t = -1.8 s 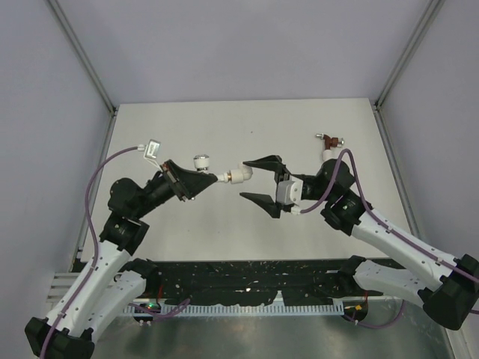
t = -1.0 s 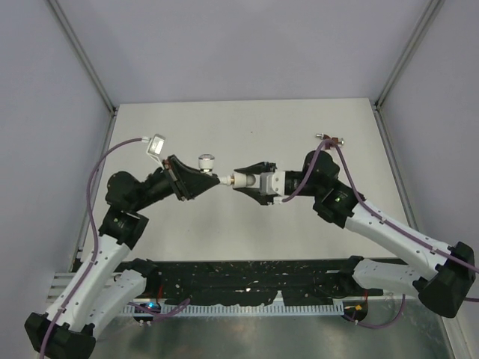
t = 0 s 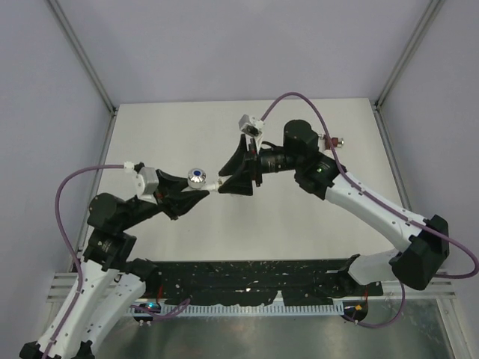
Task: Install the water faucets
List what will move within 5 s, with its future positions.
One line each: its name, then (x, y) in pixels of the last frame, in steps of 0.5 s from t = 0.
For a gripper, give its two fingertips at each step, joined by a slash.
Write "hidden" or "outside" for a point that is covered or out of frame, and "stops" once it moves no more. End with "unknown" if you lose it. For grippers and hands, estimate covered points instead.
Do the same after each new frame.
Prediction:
white faucet with chrome knob: (196, 184) (201, 181) (207, 177) (210, 175) (204, 178) (201, 186) (200, 191) (204, 179) (206, 171) (204, 175) (196, 183)
white elbow pipe fitting: (231, 184) (238, 185) (245, 185) (249, 186) (241, 184) (236, 187) (236, 190) (240, 181) (244, 175) (242, 180) (233, 183)
left gripper: (202, 183)/(210, 193) (210, 181)/(215, 189) (218, 179)/(221, 184) (223, 179)/(223, 183) (212, 181)/(216, 189) (207, 186)/(212, 198) (207, 190)/(212, 203) (214, 180)/(217, 187) (219, 173)/(220, 177) (215, 178)/(217, 184) (205, 182)/(210, 192)
right gripper: (219, 174)/(219, 191) (227, 175)/(226, 195) (236, 175)/(234, 199) (240, 176)/(238, 196) (232, 175)/(232, 193) (226, 179)/(228, 194) (224, 176)/(226, 198) (235, 175)/(232, 202) (240, 173)/(235, 202) (236, 172)/(233, 196) (227, 175)/(226, 195)

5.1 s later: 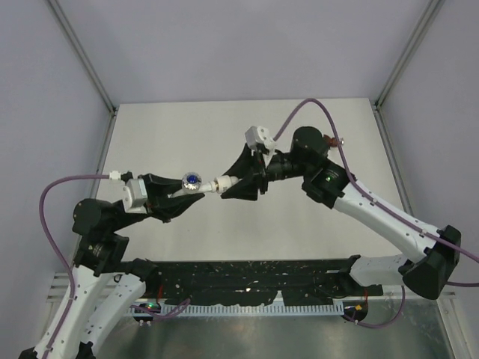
white faucet with chrome knob: (191, 187) (197, 185) (202, 182) (210, 180) (212, 180) (204, 177) (199, 184) (200, 187) (209, 182) (216, 180) (221, 179)
white elbow pipe fitting: (228, 182) (233, 184) (239, 186) (247, 187) (250, 190) (243, 183) (235, 182) (234, 190) (244, 185) (251, 186) (256, 189)
left gripper: (199, 183)/(205, 195) (207, 184)/(210, 192) (215, 184)/(216, 189) (223, 183)/(223, 186) (224, 185)/(224, 188) (214, 179)/(217, 187) (208, 182)/(213, 193) (208, 188)/(215, 198) (220, 185)/(222, 190) (228, 184)/(229, 187) (234, 183)/(233, 187)
right gripper: (222, 177)/(221, 197) (236, 176)/(233, 199) (251, 174)/(245, 202) (254, 174)/(249, 206) (244, 178)/(242, 199) (235, 175)/(233, 194) (231, 176)/(229, 192) (232, 171)/(229, 184) (256, 167)/(248, 195) (257, 172)/(251, 198) (252, 176)/(247, 198)

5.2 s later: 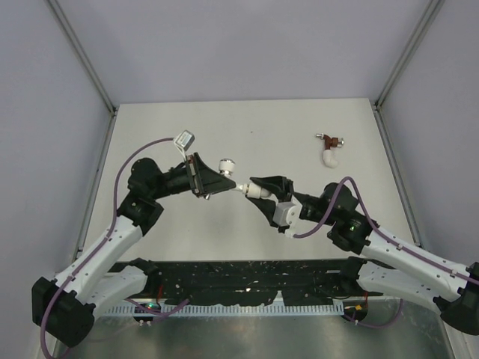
white faucet with chrome knob: (223, 179) (210, 177) (205, 181) (205, 180) (204, 170) (211, 174) (212, 175) (209, 174) (197, 174) (191, 180) (197, 180)
white elbow pipe fitting: (258, 191) (246, 185) (241, 183) (244, 185) (244, 177) (251, 183) (251, 187) (248, 184) (237, 176) (228, 176) (232, 181)
left gripper: (236, 183)/(235, 186) (220, 180)/(223, 189) (213, 179)/(218, 191) (214, 181)/(220, 191) (216, 174)/(219, 179) (224, 177)/(225, 180) (225, 179)/(225, 183) (221, 178)/(222, 184) (208, 175)/(212, 185) (200, 179)/(207, 189) (207, 182)/(211, 188)
right gripper: (250, 178)/(246, 197) (235, 177)/(233, 197) (235, 172)/(231, 189) (245, 158)/(240, 175) (263, 159)/(254, 191) (253, 172)/(247, 206) (249, 173)/(247, 199) (242, 173)/(241, 193) (233, 170)/(228, 189) (235, 165)/(226, 183) (245, 159)/(238, 183)

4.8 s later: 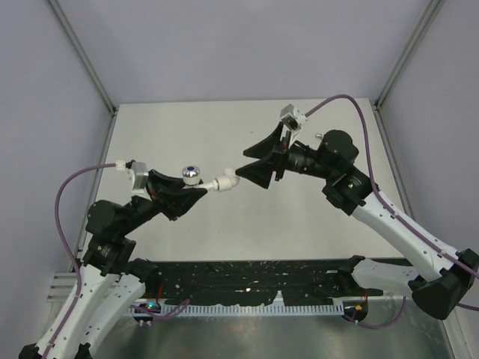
white faucet with chrome knob: (192, 182) (206, 177) (210, 177) (200, 174) (198, 175) (201, 177) (205, 178) (203, 176) (200, 181) (202, 184) (204, 185)
white elbow pipe fitting: (228, 180) (241, 182) (245, 187) (238, 181) (236, 183) (238, 184) (240, 186) (240, 184) (238, 187) (238, 191) (236, 193)
left gripper: (202, 183)/(208, 191) (218, 180)/(219, 183) (221, 181)/(221, 185) (211, 176)/(214, 183) (209, 177)/(213, 185) (212, 179)/(215, 186) (215, 181)/(217, 188) (214, 179)/(216, 187) (210, 182)/(214, 192) (210, 186)/(215, 195) (210, 187)/(215, 194)
right gripper: (243, 153)/(235, 172) (248, 171)/(245, 207) (237, 175)/(234, 198) (228, 173)/(226, 192) (229, 173)/(228, 197) (235, 172)/(233, 202) (237, 172)/(236, 206) (230, 176)/(228, 198) (227, 180)/(224, 201) (223, 182)/(222, 205) (223, 184)/(219, 204)

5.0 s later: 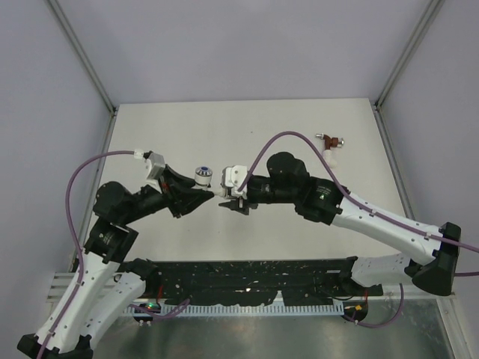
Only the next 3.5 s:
white faucet with chrome knob: (204, 185) (243, 165) (282, 146) (303, 151) (302, 147) stops
white elbow pipe fitting: (236, 193) (263, 177) (290, 161) (303, 169) (299, 165) stops
left gripper: (210, 187)/(215, 194) (162, 186)/(191, 188) (114, 184)/(167, 182) (102, 185)/(154, 182) (93, 190)/(147, 182) (83, 200)/(140, 187) (87, 208)/(143, 198) (92, 210)/(146, 203)
right gripper: (223, 184)/(219, 204) (252, 165)/(251, 186) (280, 145)/(283, 167) (296, 151)/(301, 167) (302, 153)/(318, 158) (329, 150)/(351, 159) (359, 173)/(390, 184) (372, 181)/(406, 194)

